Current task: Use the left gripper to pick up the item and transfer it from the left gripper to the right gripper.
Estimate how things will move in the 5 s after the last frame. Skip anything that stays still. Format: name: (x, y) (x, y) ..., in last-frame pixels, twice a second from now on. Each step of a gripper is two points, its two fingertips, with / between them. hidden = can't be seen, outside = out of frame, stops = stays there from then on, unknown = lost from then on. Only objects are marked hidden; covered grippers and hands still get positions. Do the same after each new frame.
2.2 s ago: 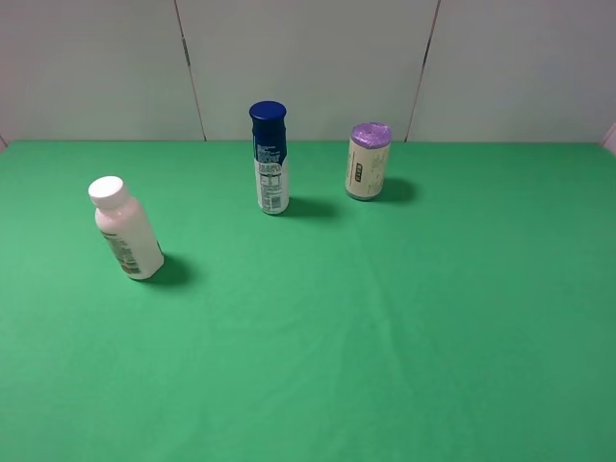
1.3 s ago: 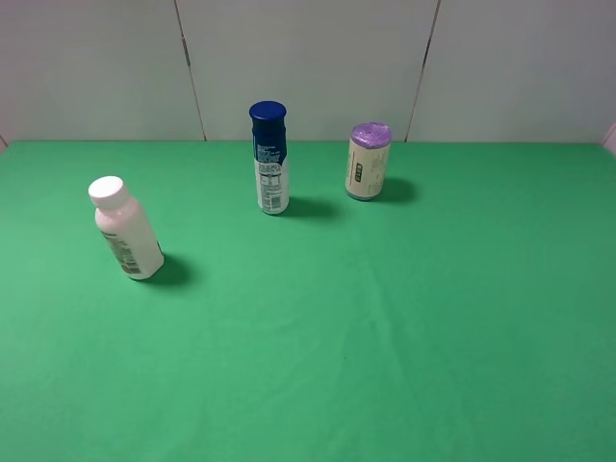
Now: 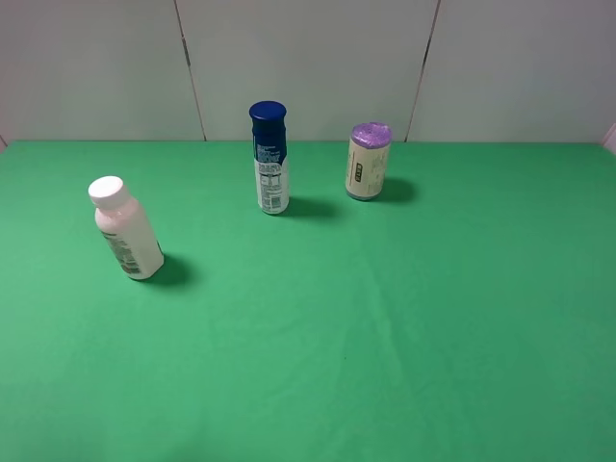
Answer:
white plastic bottle: (127, 230) (127, 230) (127, 230) (127, 230) (127, 230) (128, 230) (129, 231) (127, 229) (118, 193) (111, 166) (156, 152)
left gripper: outside outside (55, 200)/(0, 175) (113, 226)/(49, 201) (151, 244)/(83, 219) (153, 245)/(93, 224) (140, 239)/(107, 228) (138, 236)/(105, 225) (130, 197)/(95, 188) (123, 164)/(83, 161) (164, 142)/(127, 154)

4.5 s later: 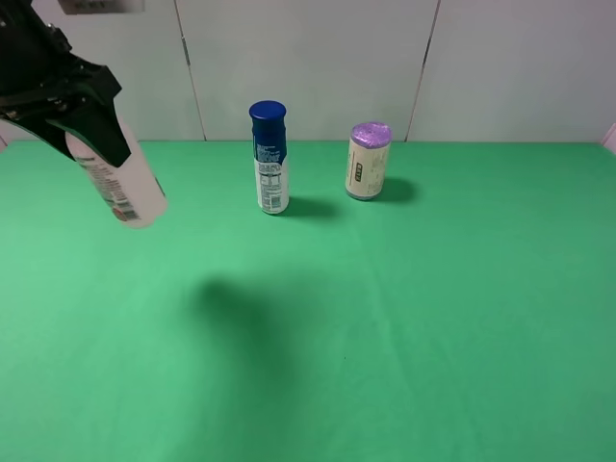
white plastic bottle: (111, 165) (158, 152) (191, 126) (223, 114) (309, 173) (368, 201) stops
left gripper: (122, 163)/(83, 160) (166, 141)/(129, 153) (196, 112)/(161, 133) (227, 97)/(193, 126) (315, 156)/(279, 180) (375, 185)/(335, 208) (379, 183)/(338, 206) stops
right gripper: outside outside outside outside outside (556, 226)/(614, 159) (430, 250)/(487, 171) (369, 247)/(426, 170) (341, 243)/(394, 172) (336, 254)/(388, 185) (347, 240)/(378, 197)

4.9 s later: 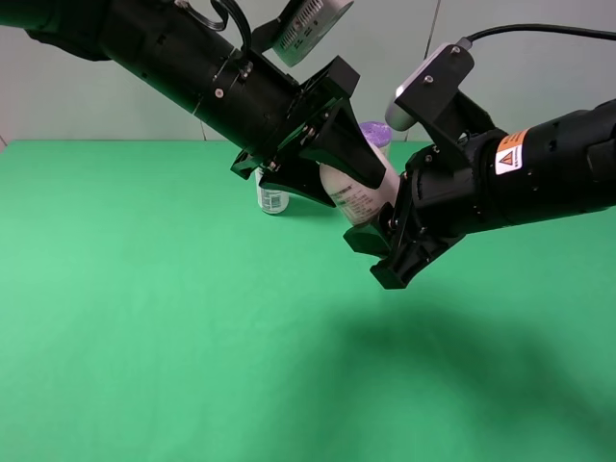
left gripper: (380, 182)/(339, 205) (380, 182)/(339, 205) (405, 161)/(329, 204) (405, 162)/(325, 203) (387, 165)/(308, 197) (355, 153)/(272, 175) (249, 86)/(162, 97) outside outside outside outside

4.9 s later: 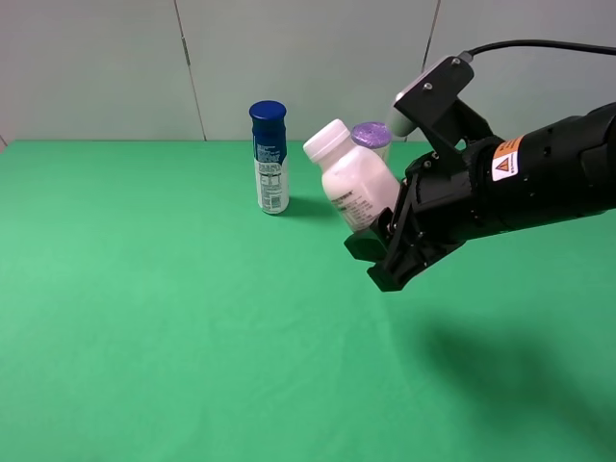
white plastic bottle: (374, 202) (382, 217) (389, 232) (470, 227) (506, 239) (504, 264) (499, 280) (497, 283) (490, 296) stops
right gripper: (347, 246)/(380, 203) (358, 261)/(390, 219) (368, 276)/(400, 235) (442, 264)/(480, 231) (475, 271)/(515, 245) (475, 293)/(515, 270) (472, 308)/(511, 286) (471, 310)/(512, 288) (456, 308)/(527, 289) (471, 281)/(547, 262) (504, 253)/(575, 236)

